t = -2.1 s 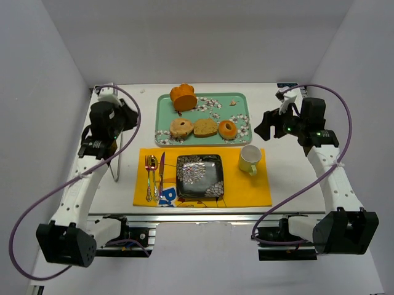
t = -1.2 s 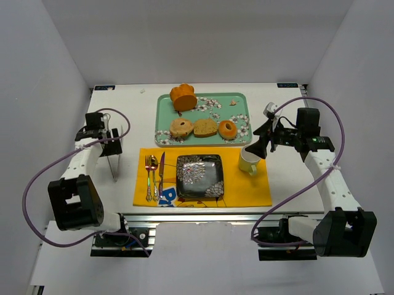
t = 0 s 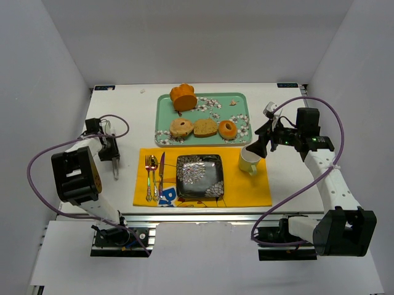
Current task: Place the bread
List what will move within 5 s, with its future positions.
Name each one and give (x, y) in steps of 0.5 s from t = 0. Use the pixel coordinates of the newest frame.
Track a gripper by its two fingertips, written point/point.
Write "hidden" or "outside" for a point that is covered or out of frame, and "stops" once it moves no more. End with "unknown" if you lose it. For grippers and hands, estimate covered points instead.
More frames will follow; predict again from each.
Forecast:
metal tongs: (113, 150) (131, 140) (156, 122) (175, 124) (167, 141) (160, 142) (157, 140) (161, 139) (164, 151) (165, 172) (166, 180)
pale tan bagel: (182, 128) (182, 128) (182, 128) (182, 128) (182, 128) (182, 128) (182, 128) (182, 128) (185, 137) (190, 156) (194, 167)
robot's left gripper: (112, 159)/(119, 157) (127, 138)/(129, 138) (155, 129)/(160, 126) (171, 132)/(177, 129) (163, 148)/(169, 144) (154, 152)/(157, 145) (157, 146)/(159, 138) (161, 145)/(163, 137) (165, 143)/(166, 140) (164, 172)/(165, 169) (169, 193)/(172, 187)

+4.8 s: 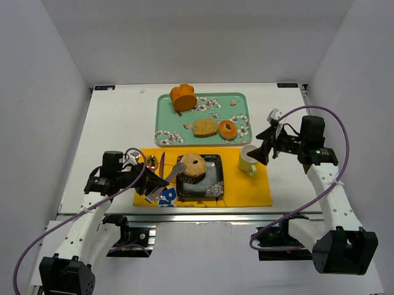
metal tongs: (167, 181) (164, 179) (171, 169) (189, 155) (206, 140) (208, 139) (209, 137) (198, 145) (188, 167) (183, 171) (155, 157)
pale tan bagel: (193, 165) (195, 170) stops
small orange ring bread: (227, 129) (227, 129) (227, 129) (227, 129) (227, 129) (229, 127) (230, 125) (226, 125) (214, 153) (209, 163) (209, 163)
robot's left gripper: (167, 187)/(169, 184) (167, 191)/(171, 184) (165, 167)/(169, 162) (197, 154)/(201, 150) (204, 148)/(208, 142) (207, 147)/(211, 140) (210, 143)/(211, 141) (196, 152)/(198, 150) (183, 181)/(185, 178) (178, 179)/(186, 174) (153, 159)/(157, 156)

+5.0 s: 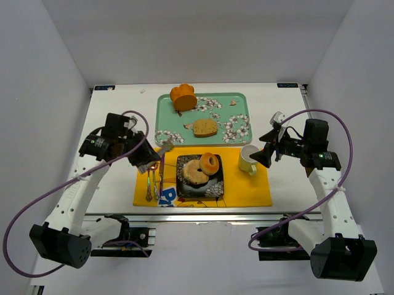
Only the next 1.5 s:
metal tongs: (156, 157) (117, 152) (114, 153) (111, 154)
robot's left gripper: (157, 161)/(161, 159) (118, 160)/(122, 160) (112, 161)/(123, 162) (92, 150)/(111, 145)
robot's right gripper: (250, 155)/(259, 139) (250, 155)/(260, 139) (251, 159)/(261, 142) (255, 146)/(269, 137)

